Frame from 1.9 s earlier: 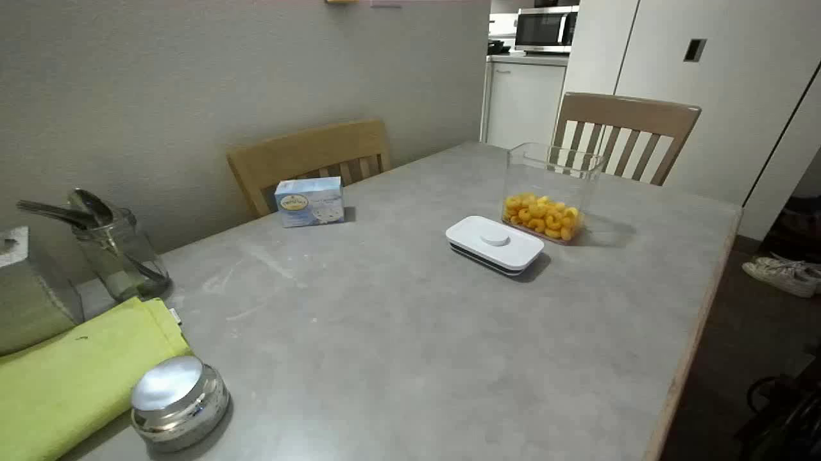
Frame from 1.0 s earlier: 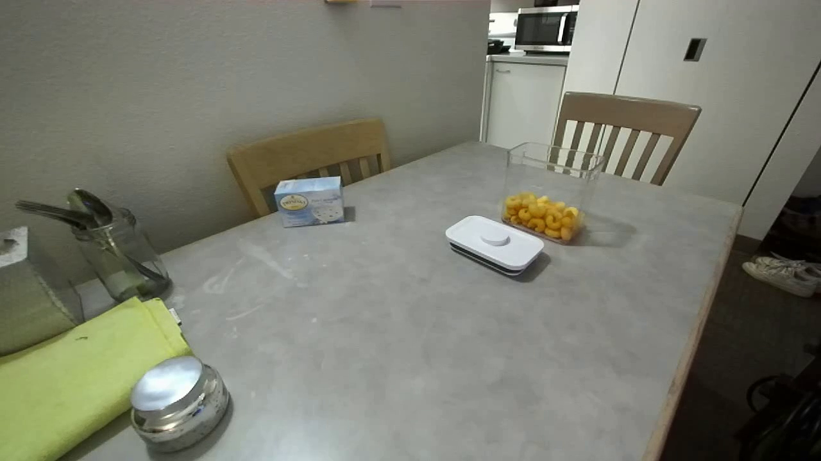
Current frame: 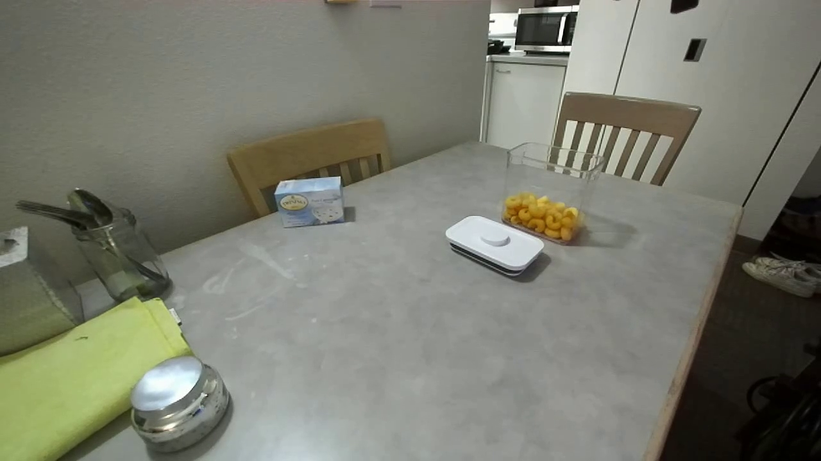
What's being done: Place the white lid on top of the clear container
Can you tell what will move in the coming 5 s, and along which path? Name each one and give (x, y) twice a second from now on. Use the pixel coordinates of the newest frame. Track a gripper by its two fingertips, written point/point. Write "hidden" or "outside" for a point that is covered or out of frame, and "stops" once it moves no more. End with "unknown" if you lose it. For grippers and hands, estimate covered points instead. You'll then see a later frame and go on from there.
gripper: (677, 12)/outside (664, 43)/(614, 37) (604, 77)/(565, 78) (560, 144)/(531, 151) (546, 167)/(520, 177) (532, 177)/(506, 189) (519, 189)/(494, 202) (513, 189)/(490, 204) (515, 187)/(494, 205) (514, 199)/(494, 218) (512, 217)/(493, 237)

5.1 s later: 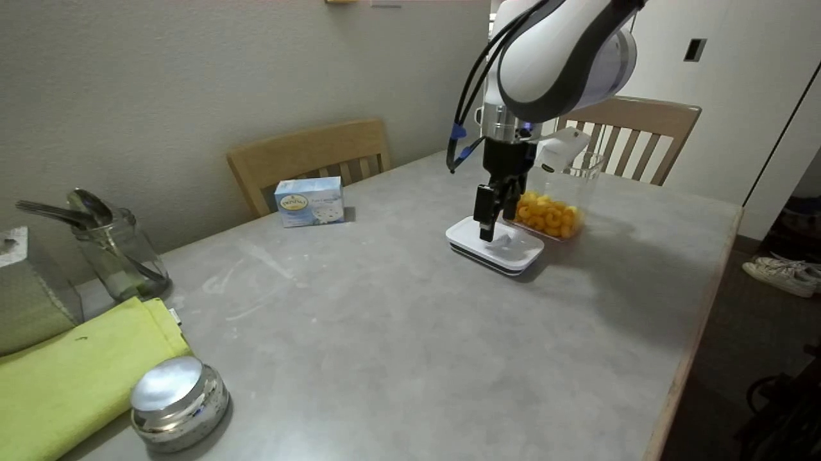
white lid: (495, 245) (495, 245) (495, 245) (493, 243) (488, 229) (466, 161) (471, 105) (513, 83) (548, 112) (562, 134) (566, 146)
gripper: (507, 218)/(488, 238) (494, 218)/(474, 238) (498, 223)/(480, 242) (493, 229)/(482, 241) (488, 217)/(477, 229) (467, 147)/(453, 156) (473, 87)/(459, 94) (516, 68)/(502, 74) (554, 97)/(541, 102) (561, 124)/(550, 129) (566, 135)/(558, 141)

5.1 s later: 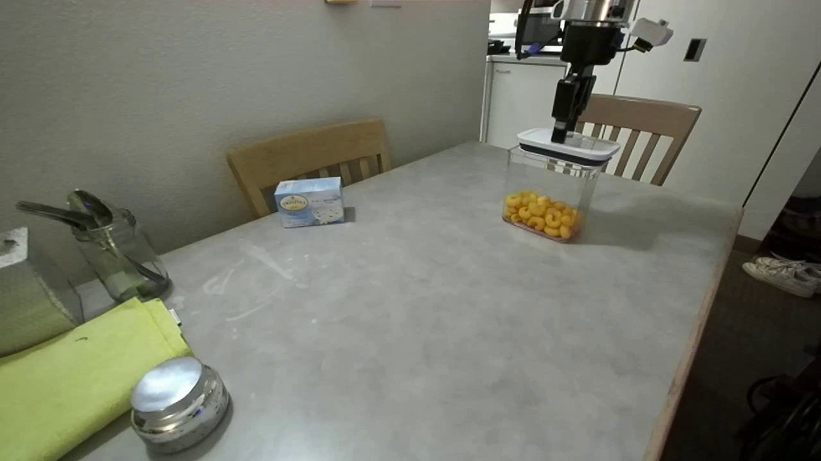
white lid: (567, 147) (563, 147) (556, 151) (552, 154) stops
gripper: (566, 135)/(558, 141) (562, 135)/(554, 141) (555, 139)/(546, 145) (552, 142)/(542, 148) (553, 129)/(535, 141) (544, 123)/(530, 131) (552, 132)/(551, 132) (559, 139)/(559, 139) (560, 149)/(560, 149) (558, 145)/(558, 145) (539, 106)/(537, 107)

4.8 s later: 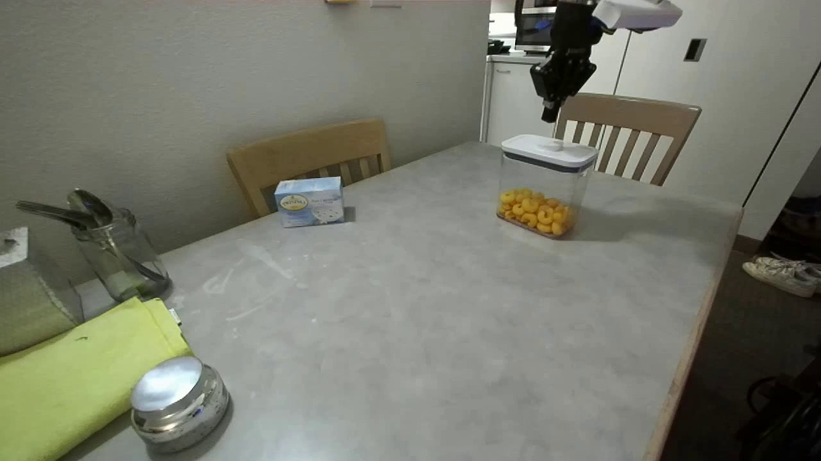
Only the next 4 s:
gripper: (549, 121)/(548, 121) (539, 97)/(527, 97) (547, 91)/(526, 91) (546, 122)/(541, 123) (552, 146)/(552, 146) (552, 148)/(552, 148) (540, 137)/(540, 137) (520, 114)/(511, 116) (518, 111)/(491, 115)

